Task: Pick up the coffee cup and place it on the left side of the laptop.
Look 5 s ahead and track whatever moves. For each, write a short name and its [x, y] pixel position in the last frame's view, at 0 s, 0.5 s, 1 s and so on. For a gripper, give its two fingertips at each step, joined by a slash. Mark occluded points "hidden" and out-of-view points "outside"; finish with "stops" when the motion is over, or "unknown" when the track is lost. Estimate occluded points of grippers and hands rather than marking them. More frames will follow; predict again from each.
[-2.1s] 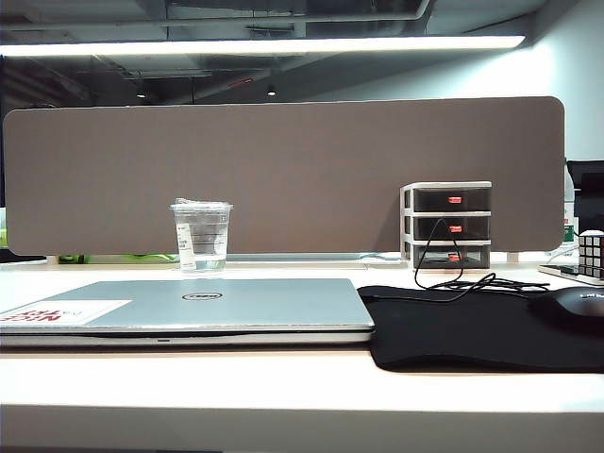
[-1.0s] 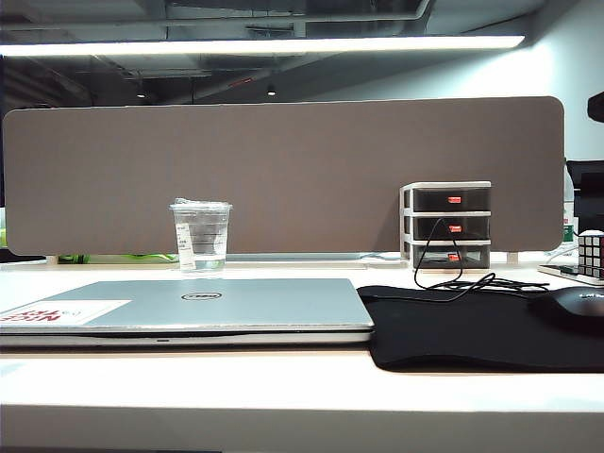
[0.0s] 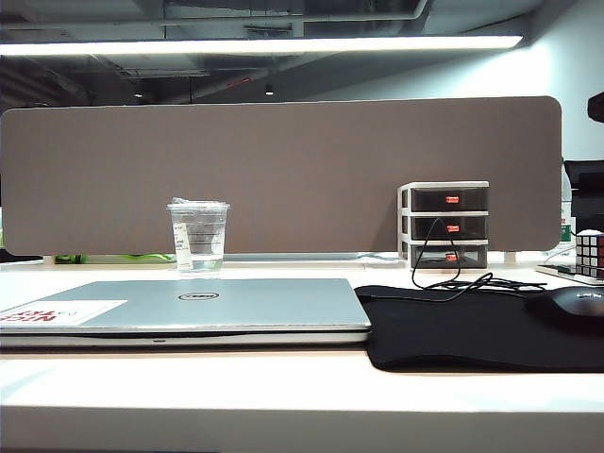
robot's left gripper: outside outside outside/[56, 103] [10, 144]/[73, 142] [76, 158]/[122, 163] [120, 196]/[156, 199] [171, 210]/[201, 212] [187, 235]/[218, 237] [198, 236]/[231, 236] [205, 240]/[238, 240] [206, 233]/[238, 231]

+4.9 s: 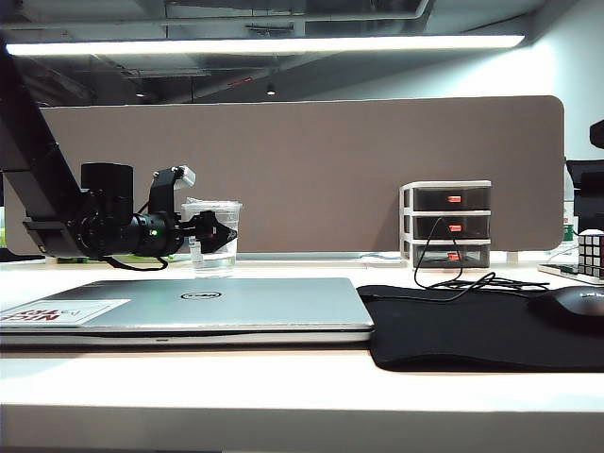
clear plastic lidded coffee cup: [212, 238] [212, 233] [191, 206] [114, 193] [17, 223] [0, 253] stops
robot's left gripper: [205, 235]/[237, 233] [209, 229]/[234, 228] [191, 199]/[216, 197] [112, 177]/[142, 175] outside/[31, 214] outside outside outside outside outside outside

